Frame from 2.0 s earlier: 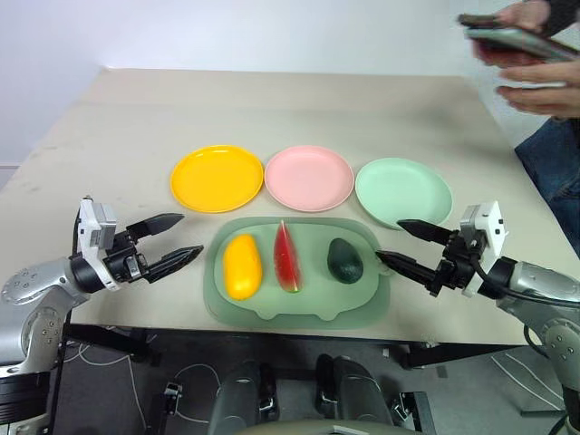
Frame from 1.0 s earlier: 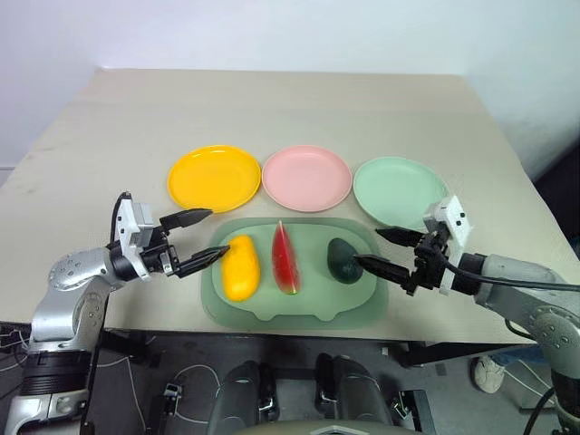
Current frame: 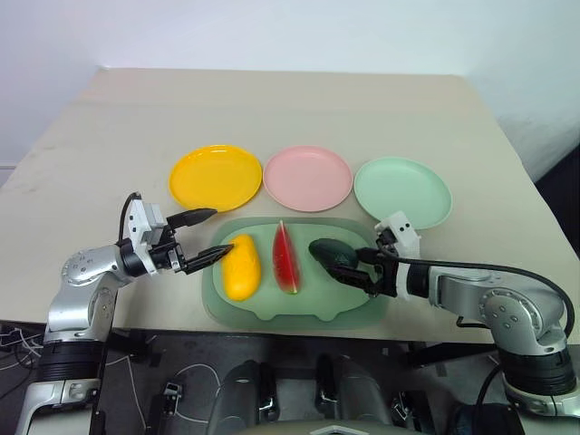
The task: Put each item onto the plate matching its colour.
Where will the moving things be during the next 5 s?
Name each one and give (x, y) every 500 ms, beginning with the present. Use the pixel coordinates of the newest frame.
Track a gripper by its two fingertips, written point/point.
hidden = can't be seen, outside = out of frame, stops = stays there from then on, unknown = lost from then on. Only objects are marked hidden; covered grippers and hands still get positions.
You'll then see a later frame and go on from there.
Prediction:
dark green avocado: (333, 255) (308, 229) (294, 231) (294, 237) (295, 236) (296, 232) (296, 226) (298, 219) (334, 199) (375, 195) (399, 189)
left gripper: (217, 210)/(234, 245) (216, 211)/(233, 244) (209, 215)/(227, 247) (204, 217)/(224, 249) (197, 223)/(217, 256) (198, 226)/(217, 259) (204, 220)/(221, 257) (207, 219)/(223, 256) stops
right gripper: (349, 253)/(328, 269) (345, 247)/(343, 250) (349, 217)/(332, 237) (322, 197)/(304, 225) (291, 211)/(277, 239) (291, 211)/(276, 237) (294, 213)/(278, 240) (295, 207)/(282, 233) (335, 185)/(317, 202) (379, 178)/(357, 183) (396, 154)/(366, 175)

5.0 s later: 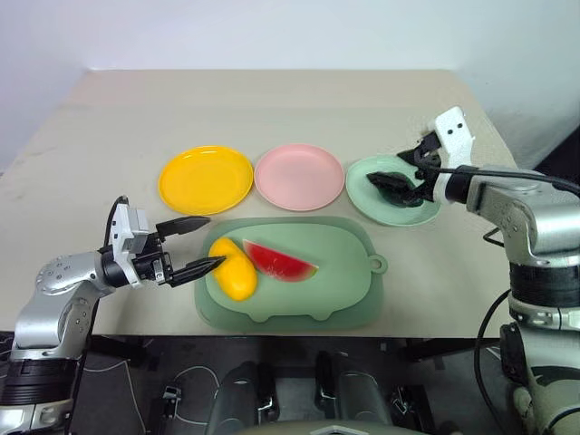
red watermelon slice: (278, 262) (278, 262) (278, 262) (276, 261) (282, 259) (285, 258) (297, 203) (280, 164) (279, 177) stops
left gripper: (211, 219)/(227, 257) (215, 214)/(229, 252) (222, 213)/(237, 250) (222, 212)/(237, 248) (222, 214)/(237, 250) (221, 214)/(237, 250) (221, 213)/(236, 249) (215, 206)/(230, 242) (213, 196)/(232, 230) (210, 199)/(228, 233) (205, 202)/(224, 236)
right gripper: (396, 154)/(366, 175) (327, 210)/(306, 239) (294, 245)/(275, 273) (284, 247)/(270, 277) (281, 247)/(268, 277) (282, 250)/(271, 272) (295, 191)/(282, 215) (281, 158)/(267, 174) (280, 169)/(266, 188) (296, 182)/(281, 207) (315, 204)/(298, 232)

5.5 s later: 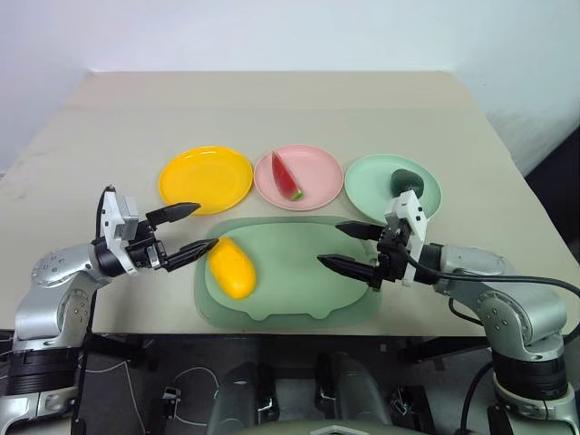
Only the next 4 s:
dark green avocado: (407, 184) (412, 185) (415, 187) stops
red watermelon slice: (286, 177) (291, 177) (295, 175) stops
yellow mango: (232, 268) (236, 267) (239, 265) (240, 264) (239, 265) (240, 256) (241, 214) (225, 188) (216, 175)
left gripper: (201, 206)/(219, 239) (204, 217)/(219, 252) (220, 219)/(220, 261) (246, 230)/(231, 272) (254, 247)/(232, 286) (254, 240)/(237, 275) (247, 192)/(244, 232) (221, 176)/(235, 200) (206, 165)/(232, 182)
right gripper: (334, 226)/(316, 257) (335, 214)/(317, 250) (340, 214)/(321, 252) (343, 213)/(322, 251) (347, 217)/(324, 254) (349, 219)/(327, 256) (350, 220)/(328, 257) (342, 216)/(320, 252) (337, 214)/(314, 249)

